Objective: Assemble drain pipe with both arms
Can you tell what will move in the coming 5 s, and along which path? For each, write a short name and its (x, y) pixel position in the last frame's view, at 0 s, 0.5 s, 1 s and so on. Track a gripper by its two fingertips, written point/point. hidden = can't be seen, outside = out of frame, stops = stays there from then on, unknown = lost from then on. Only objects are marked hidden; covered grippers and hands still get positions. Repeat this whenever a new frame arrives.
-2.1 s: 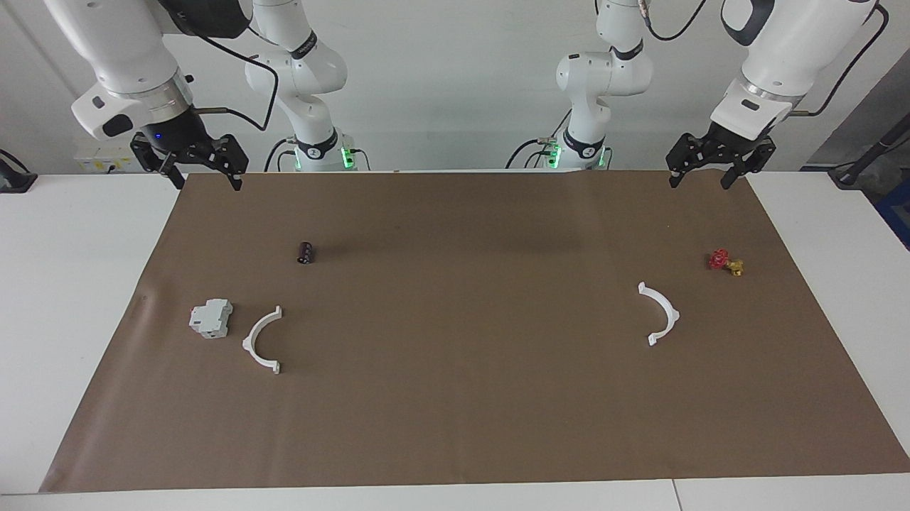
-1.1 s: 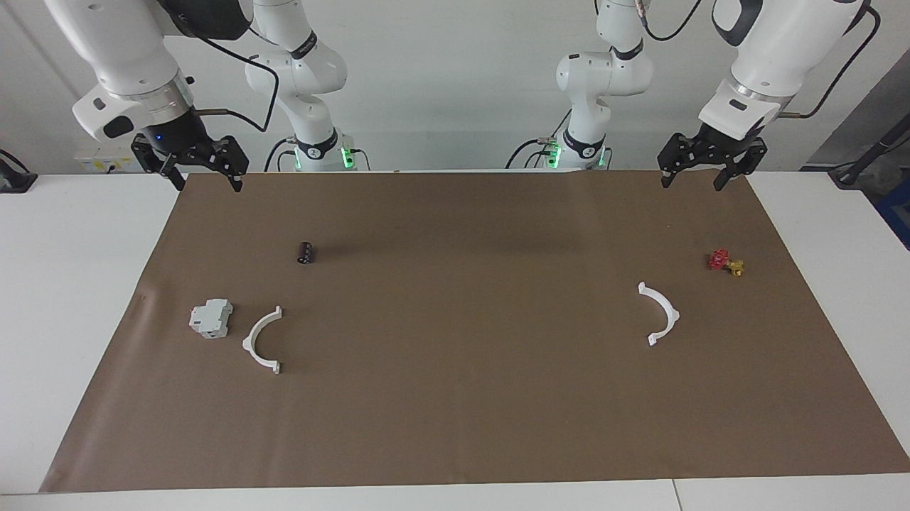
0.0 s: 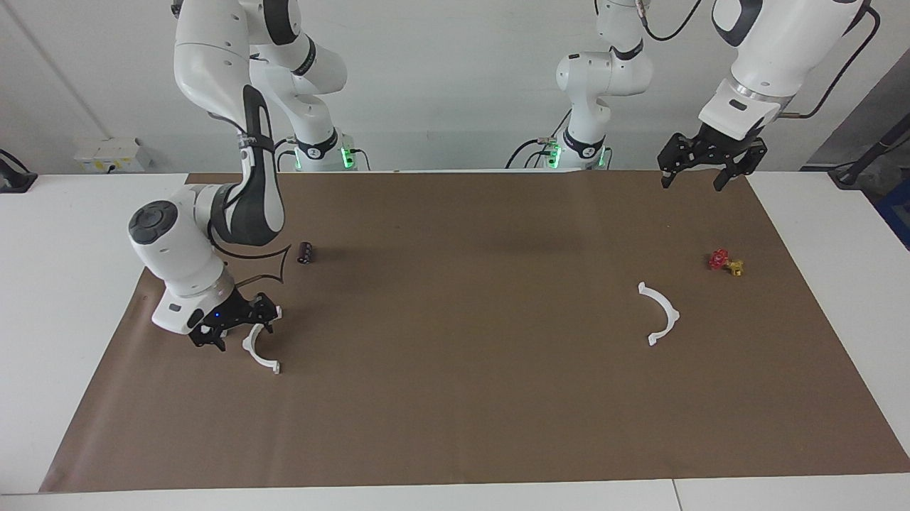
white half-ring pipe clamp: (262, 339) (261, 339) (279, 331) (348, 313) (431, 301) (468, 297) stops
robot's left gripper: (671, 182)/(720, 184) (671, 183)/(720, 184) (671, 183)/(720, 184) (671, 185)/(719, 186) (670, 187)/(718, 188) (669, 188)/(718, 190) (669, 188)/(718, 190) (669, 188)/(718, 190) (669, 188)/(718, 190) (665, 204)/(713, 206) (661, 256)/(703, 254)
robot's right gripper: (224, 347)/(268, 331) (226, 351)/(262, 337) (246, 349)/(256, 345) (338, 317)/(348, 316) (425, 302)/(435, 303) (451, 299)/(459, 299) (447, 300)/(456, 300) (447, 300)/(455, 300) (441, 298)/(465, 298) (383, 273)/(427, 277) (239, 239)/(286, 246)

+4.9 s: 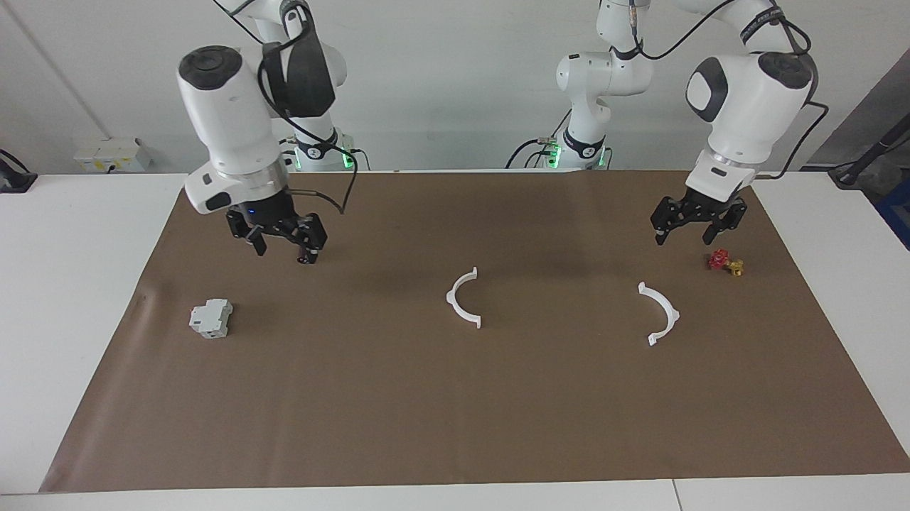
white half-ring pipe clamp: (660, 312) (660, 312) (660, 312) (660, 312) (660, 312) (659, 312) (635, 307) (570, 303) (521, 299) (512, 300) (504, 296)
robot's left gripper: (665, 242)/(709, 240) (665, 281)/(703, 276) (660, 298)/(690, 286) (654, 302)/(682, 287) (652, 303)/(679, 288) (659, 302)/(669, 297) (642, 298)/(644, 297) (570, 290)/(572, 288) (511, 283)/(513, 281) (512, 288)/(514, 286) (500, 282)/(502, 280)
robot's right gripper: (264, 251)/(311, 259) (188, 196)/(238, 202) (181, 173)/(233, 176) (171, 174)/(226, 174) stops

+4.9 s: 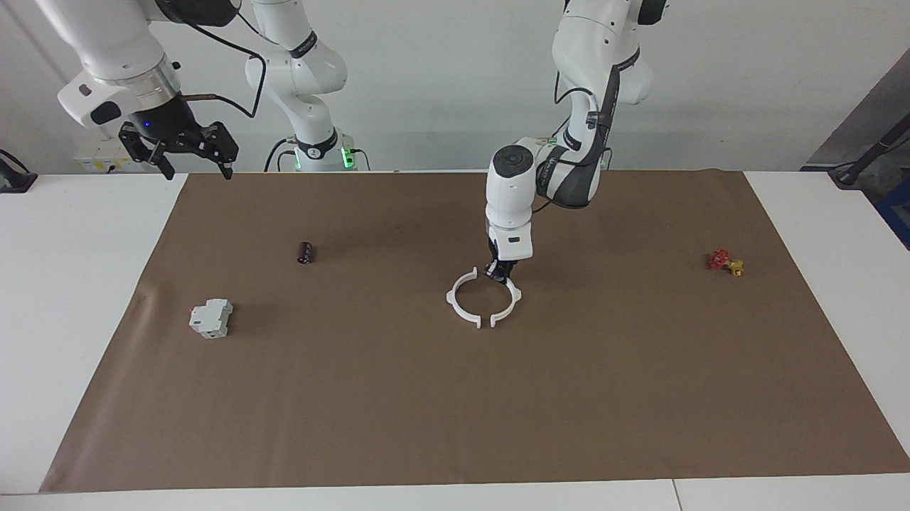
robot's left gripper: (503, 283)/(504, 281) (493, 277)/(495, 275) (494, 279)/(496, 277) (497, 284)/(499, 283) (494, 285)/(496, 283) (493, 285)/(495, 283) (493, 285)/(495, 283) (494, 285)/(495, 283) (493, 285)/(495, 283) (487, 290)/(501, 276) (485, 292)/(507, 270)

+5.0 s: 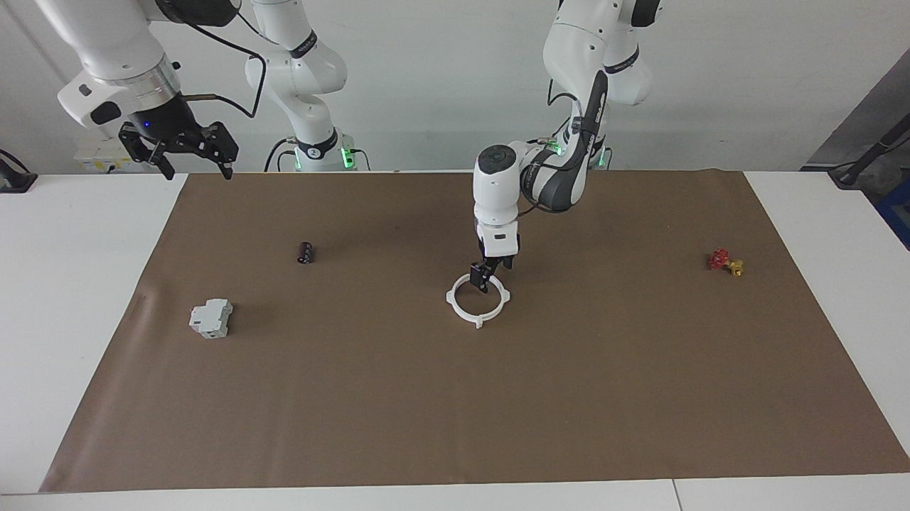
robot's left gripper: (485, 292)/(507, 270) (528, 293)/(553, 269) (592, 274)/(627, 256) (655, 250)/(693, 238) (679, 235)/(721, 232) (682, 231)/(725, 229) (684, 211)/(728, 209) (682, 201)/(727, 199) stops

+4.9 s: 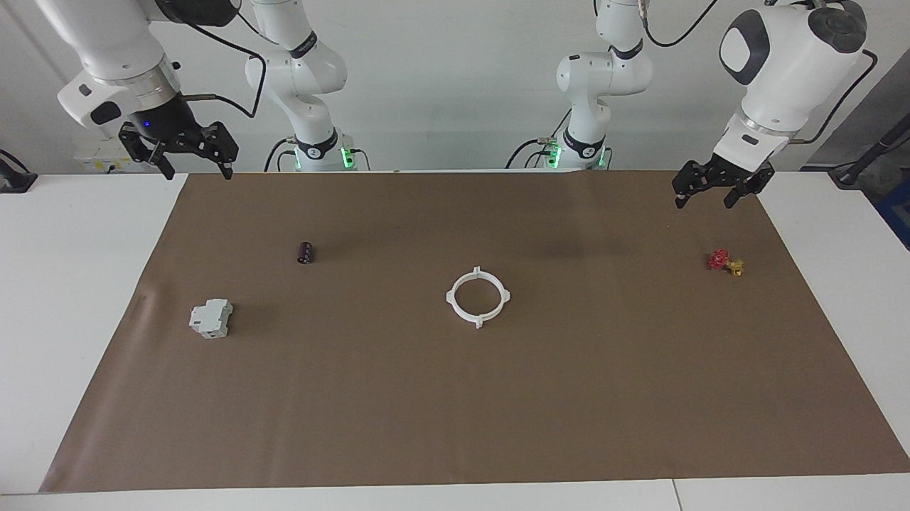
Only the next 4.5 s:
robot's left gripper: (685, 203)/(731, 202) (694, 181)/(741, 179) (695, 180)/(743, 179) (692, 184)/(741, 184) (689, 196)/(737, 195) (688, 195)/(736, 195) (691, 203)/(740, 203) stops

